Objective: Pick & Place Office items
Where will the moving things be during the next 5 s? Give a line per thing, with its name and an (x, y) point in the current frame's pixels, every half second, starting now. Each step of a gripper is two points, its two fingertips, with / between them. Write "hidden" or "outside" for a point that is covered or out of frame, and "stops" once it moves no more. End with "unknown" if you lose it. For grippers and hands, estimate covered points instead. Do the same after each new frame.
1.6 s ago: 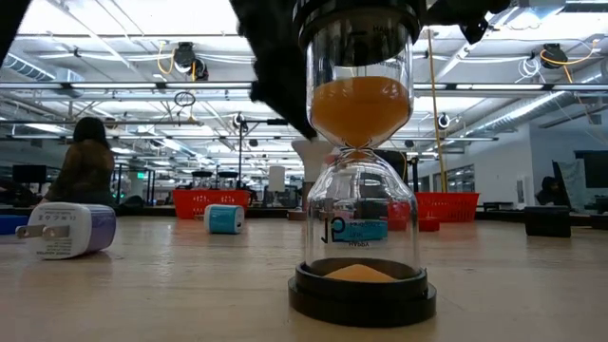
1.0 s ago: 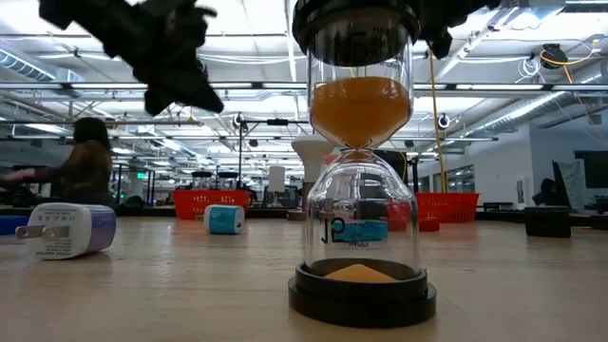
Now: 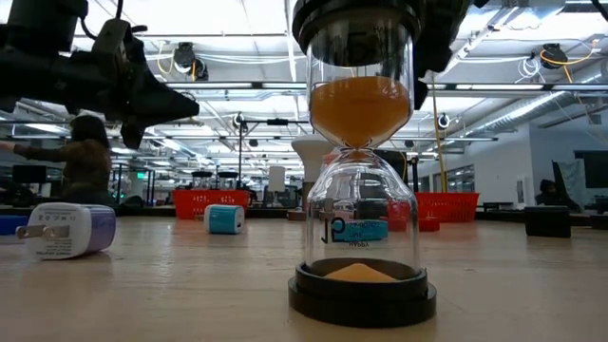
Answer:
teal block: (361, 231) (361, 231) (361, 231) (360, 230) (472, 90) hidden hidden hidden hidden hidden hidden
robot's left gripper: (199, 108)/(199, 106) (199, 109)/(199, 107) (199, 109)/(199, 107) (199, 110)/(199, 108) (197, 116)/(198, 114) (196, 121)/(197, 119) (197, 121)/(197, 119) (197, 122)/(197, 120) (196, 123)/(197, 121) (196, 123)/(197, 121) (198, 114)/(199, 112)
robot's right gripper: (386, 99)/(384, 121) (386, 168)/(367, 179) (384, 231)/(359, 228) (372, 232)/(364, 233) (463, 86)/(465, 107) outside outside outside outside outside outside

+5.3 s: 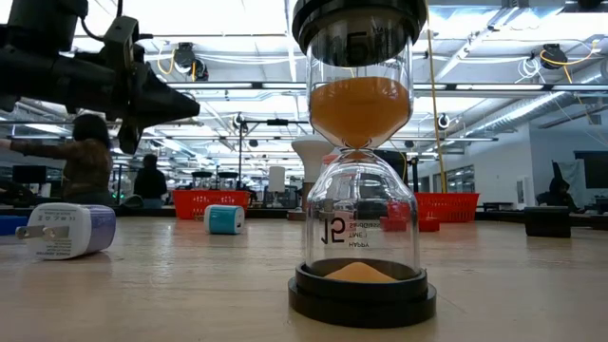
black charger: (547, 221) (547, 221) (547, 221) (547, 221) (547, 221) (546, 221) (567, 201) (602, 182) (604, 204) (603, 216) (594, 219)
robot's left gripper: (200, 107)/(200, 105) (212, 94)/(212, 91) (217, 100)/(218, 98) (216, 104)/(216, 102) (216, 105)/(216, 102) (216, 105)/(216, 102) (215, 105)/(216, 102) (216, 105)/(217, 103) (215, 105)/(216, 103) stops
robot's right gripper: outside (487, 86)/(487, 86) (454, 125)/(455, 126) (559, 177)/(568, 179) (581, 193)/(579, 195) (568, 229)/(568, 230) (576, 208)/(578, 215) outside outside outside (606, 202)/outside

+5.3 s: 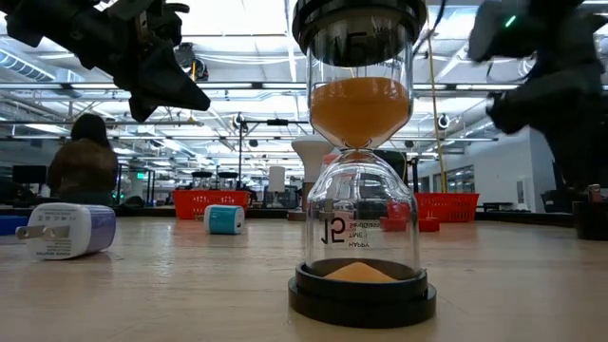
black charger: (594, 219) (594, 219) (594, 219) (558, 184) (454, 156) (416, 168) (414, 176) (415, 181) (416, 182) (422, 186) hidden
robot's right gripper: (584, 178)/(605, 185) outside/(594, 178) outside/(603, 211) (562, 174)/(568, 181) (437, 135)/(451, 139) (410, 182)/(423, 183) (408, 195)/(420, 195) (411, 202)/(424, 201) (410, 201)/(424, 201) (414, 209)/(428, 208) (410, 200)/(425, 200)

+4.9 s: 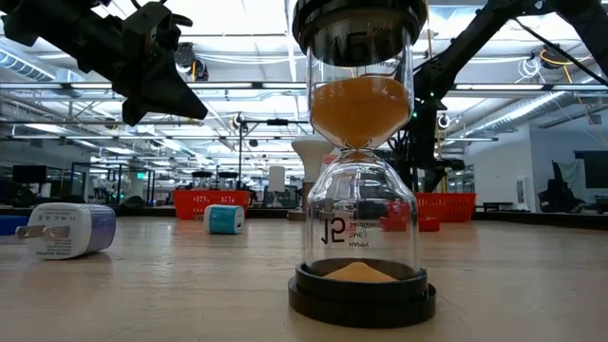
robot's left gripper: (207, 114)/(208, 112) (207, 114)/(208, 112) (207, 114)/(208, 112) (207, 114)/(208, 112) (207, 114)/(208, 112) (207, 114)/(208, 112) (207, 114)/(208, 112) (207, 114)/(208, 112) (224, 85)/(225, 83) (229, 81)/(230, 78) (116, 117)/(116, 115)
robot's right gripper: (412, 203)/(426, 203) (407, 197)/(426, 196) (417, 180)/(418, 180) (421, 184)/(421, 184) (420, 195)/(420, 195) (418, 192)/(418, 192) (425, 201)/(425, 201) (420, 199)/(421, 199) (401, 133)/(401, 133) (403, 117)/(403, 117) (419, 113)/(419, 113)

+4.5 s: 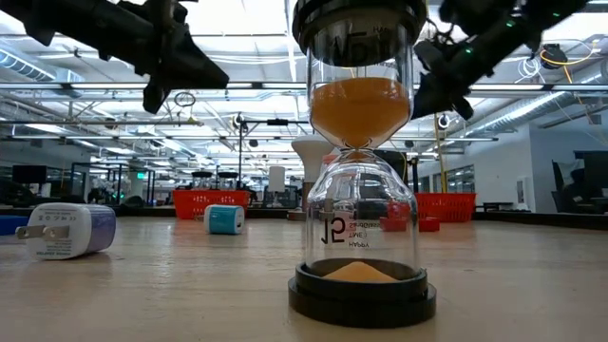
dark blue block: (9, 224) (9, 224) (9, 224) (9, 224) (8, 221) (8, 214) (94, 151) (177, 89) hidden hidden hidden
robot's left gripper: (229, 81)/(230, 78) (116, 117)/(116, 115) (61, 159)/(54, 155) (27, 205)/outside (29, 214)/outside (12, 239)/outside (64, 175)/(42, 168) (275, 40)/(277, 16) (332, 30)/(331, 3) (340, 39)/(342, 14) (340, 41)/(342, 16)
robot's right gripper: (403, 117)/(403, 117) (419, 113)/(419, 113) (419, 112)/(419, 112) (419, 112)/(419, 112) (412, 101)/(412, 101) (411, 99)/(411, 99) (411, 99)/(411, 99) (411, 93)/(411, 94) (394, 46)/(395, 70) (370, 23)/(374, 73) (351, 23)/(354, 73)

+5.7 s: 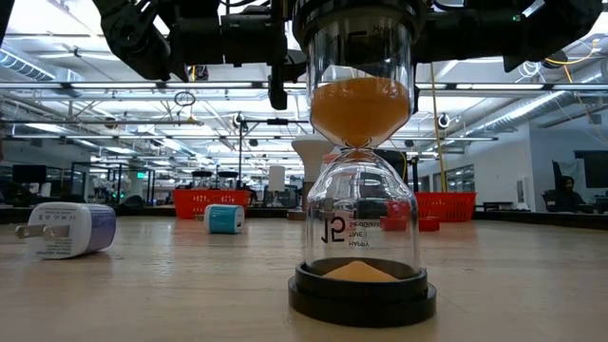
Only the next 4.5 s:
dark blue block: hidden hidden hidden (408, 168) (403, 217) (397, 233) stops
robot's left gripper: (340, 46)/(342, 22) (340, 56)/(343, 31) (340, 139)/(354, 122) (420, 174)/(436, 162) (422, 198)/(443, 183) (355, 118)/(361, 107) (259, 74)/(259, 74) (216, 82)/(216, 80) (214, 88)/(214, 86) (211, 91)/(210, 88)
robot's right gripper: (343, 29)/(344, 62) (345, 33)/(347, 70) (423, 55)/(427, 86) (442, 41)/(442, 59) (446, 40)/(445, 59) (455, 82)/(456, 94) (448, 101)/(447, 107) (418, 124)/(407, 140) (423, 185)/(387, 192) (440, 234)/(402, 233)

